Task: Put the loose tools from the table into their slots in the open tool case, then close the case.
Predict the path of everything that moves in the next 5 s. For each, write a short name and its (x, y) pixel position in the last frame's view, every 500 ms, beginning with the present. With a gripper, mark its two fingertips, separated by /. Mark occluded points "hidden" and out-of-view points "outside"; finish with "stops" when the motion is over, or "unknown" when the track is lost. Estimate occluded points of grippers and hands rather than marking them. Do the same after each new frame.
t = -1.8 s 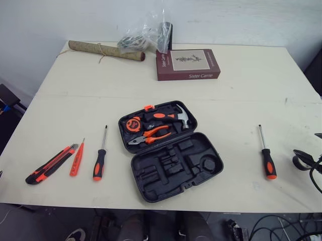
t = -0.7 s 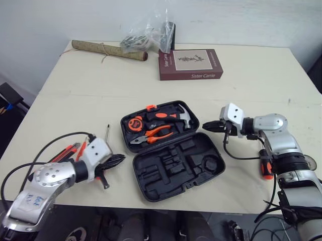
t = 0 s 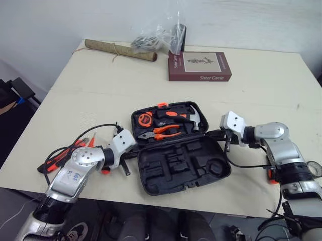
black and orange Phillips screwdriver: (109, 153) (109, 153) (103, 156) (98, 156) (93, 157) (90, 157) (93, 156) (97, 155) (99, 153) (119, 148) (154, 144)
orange voltage tester pen: (88, 153) (89, 153) (84, 155) (81, 156) (80, 158) (79, 158) (82, 157) (84, 155) (88, 154) stops
black and orange utility knife: (62, 156) (63, 156) (58, 159) (56, 161) (54, 163) (54, 164) (56, 162) (58, 160) (61, 158) stops
left gripper: (141, 151)/(142, 153) (144, 144)/(144, 146) (128, 135)/(130, 138) (105, 137)/(113, 144) (80, 142)/(96, 153) (68, 151)/(90, 163) (84, 158)/(105, 167) (92, 160)/(113, 165) (94, 158)/(108, 160) (111, 149)/(118, 156) (142, 141)/(145, 149)
right gripper: (205, 133)/(205, 136) (211, 142)/(211, 144) (222, 137)/(221, 141) (232, 135)/(227, 144) (240, 133)/(232, 150) (237, 132)/(227, 156) (221, 129)/(213, 155) (215, 125)/(207, 152) (211, 130)/(207, 159) (223, 135)/(219, 164) (229, 141)/(225, 168)

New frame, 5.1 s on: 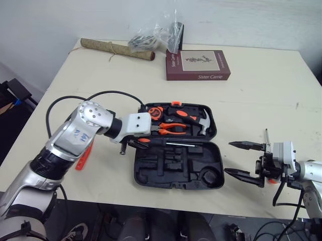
black and orange Phillips screwdriver: (162, 143) (170, 147) (170, 145) (170, 144) (171, 144) (171, 145) (170, 146) (166, 146) stops
black and orange flathead screwdriver: (271, 160) (272, 161) (272, 161) (272, 161) (273, 162) (273, 163) (271, 163) (267, 160) (267, 160) (249, 157) (218, 151)
left gripper: (148, 140)/(150, 148) (158, 144)/(159, 152) (167, 141)/(167, 146) (175, 139)/(174, 141) (173, 134)/(172, 136) (171, 128)/(170, 131) (100, 131)/(110, 139) (29, 140)/(51, 154) (94, 138)/(109, 161) (136, 137)/(145, 165) (133, 139)/(142, 167)
right gripper: (228, 143)/(224, 170) (229, 145)/(223, 172) (229, 144)/(223, 170) (229, 143)/(222, 169) (240, 144)/(230, 168) (251, 144)/(239, 168) outside outside (288, 170)/(263, 172) (267, 163)/(248, 167) (232, 152)/(222, 157)

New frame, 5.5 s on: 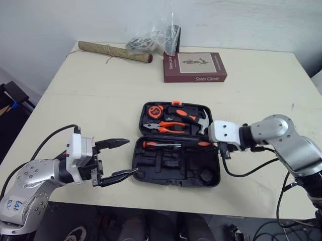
black tool case: (176, 146) (176, 146) (175, 146) (174, 146) (174, 146) (174, 147) (171, 148) stops
black and orange flathead screwdriver: (187, 145) (188, 150) (188, 153) (187, 154) (185, 155) stops
left gripper: (130, 141)/(138, 169) (127, 141)/(136, 169) (125, 142)/(135, 169) (126, 143)/(136, 171) (127, 145)/(137, 172) (127, 143)/(137, 170) (128, 143)/(137, 170) (129, 143)/(139, 170) (129, 144)/(139, 171) (120, 141)/(131, 166) (34, 142)/(53, 158)
right gripper: (197, 142)/(196, 148) (197, 146)/(196, 153) (196, 150)/(195, 156) (189, 147)/(188, 152) (182, 145)/(182, 148) (180, 150)/(180, 153) (178, 153)/(178, 156) (175, 147)/(175, 150) (173, 153)/(173, 156) (183, 143)/(181, 149) (252, 139)/(241, 157)

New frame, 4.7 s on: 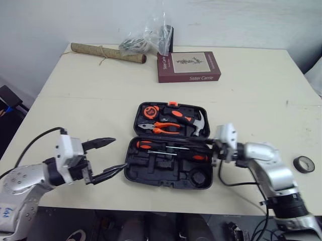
black tool case: (170, 147) (170, 146) (169, 146) (172, 146) (174, 146) (176, 146) (178, 146) (177, 146) stops
black and orange Phillips screwdriver: (161, 146) (161, 146) (160, 146) (163, 146) (165, 145) (167, 145) (169, 145) (168, 145) stops
black and orange flathead screwdriver: (182, 155) (183, 155) (181, 155) (185, 155) (187, 155) (189, 155) (190, 155) (189, 155) stops
orange voltage tester pen: (78, 160) (78, 160) (77, 161) (81, 158) (84, 157) (86, 155) (89, 153) (106, 151) (151, 153) (157, 154) (155, 154)
black and orange utility knife: (53, 165) (52, 165) (51, 166) (56, 163) (58, 161) (61, 159) (62, 158) (61, 158) stops
left gripper: (116, 139)/(127, 164) (6, 143)/(28, 156) outside (61, 156)/(83, 164) (69, 156)/(88, 162) (76, 155)/(94, 160) (85, 155)/(99, 157) (102, 151)/(108, 155) (143, 148)/(143, 158) (150, 151)/(151, 157) (148, 151)/(149, 157)
right gripper: (188, 139)/(184, 145) (278, 141)/(264, 162) (279, 143)/(264, 162) (216, 133)/(210, 160) (213, 134)/(207, 163) (209, 135)/(204, 165) (206, 134)/(201, 166) (209, 133)/(204, 163) (217, 141)/(213, 170) (215, 149)/(211, 179) (215, 149)/(209, 177)

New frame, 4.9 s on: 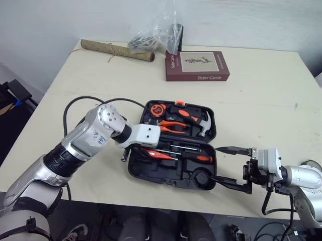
orange voltage tester pen: (155, 154) (154, 154) (155, 154) (156, 154) (156, 155) (155, 156) (153, 156) stops
black and orange utility knife: (60, 159) (60, 159) (61, 158) (62, 157) (61, 157) (60, 158) (58, 160) (56, 162) (53, 164) (71, 161) (94, 158)
left gripper: (148, 152)/(149, 157) (148, 151)/(149, 158) (146, 148)/(147, 159) (150, 147)/(150, 157) (158, 149)/(157, 153) outside outside outside (11, 151)/(31, 163) (42, 150)/(56, 163) (80, 149)/(88, 163)
right gripper: (215, 149)/(209, 177) (214, 148)/(209, 177) (214, 149)/(209, 178) (213, 151)/(209, 179) (214, 151)/(209, 179) outside outside outside (272, 137)/(253, 158) (260, 139)/(244, 162) (245, 143)/(233, 167)

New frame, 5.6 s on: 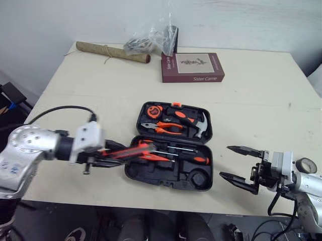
black tool case: (171, 147) (173, 147) (179, 147) (181, 146) (181, 146) (182, 146) (181, 147) (180, 147) stops
black and orange Phillips screwdriver: (163, 146) (165, 146) (170, 146) (172, 146) (172, 146) (172, 146) (172, 146) (171, 146) stops
black and orange flathead screwdriver: (184, 157) (186, 157) (191, 156) (193, 155) (194, 155) (194, 155) (194, 156) (192, 155) stops
orange voltage tester pen: (152, 157) (154, 157) (159, 156) (161, 156) (163, 156) (163, 156) (163, 157) (161, 157) (160, 157) stops
black and orange utility knife: (122, 153) (153, 168) (165, 171) (167, 171) (169, 171) (170, 173) (170, 173) (169, 172) (168, 173) stops
left gripper: (127, 148)/(125, 163) (150, 165)/(150, 175) (160, 168)/(161, 177) (167, 157)/(167, 172) (173, 149)/(172, 168) (171, 165)/(170, 168) (161, 158)/(162, 164) (106, 113)/(117, 134) (118, 116)/(127, 140) (130, 119)/(137, 146) (137, 120)/(142, 149)
right gripper: (227, 147)/(219, 173) (233, 150)/(227, 177) (236, 151)/(228, 179) (236, 153)/(228, 180) (236, 155)/(228, 182) (236, 157)/(227, 184) (251, 159)/(241, 184) (321, 163)/(305, 184) stops

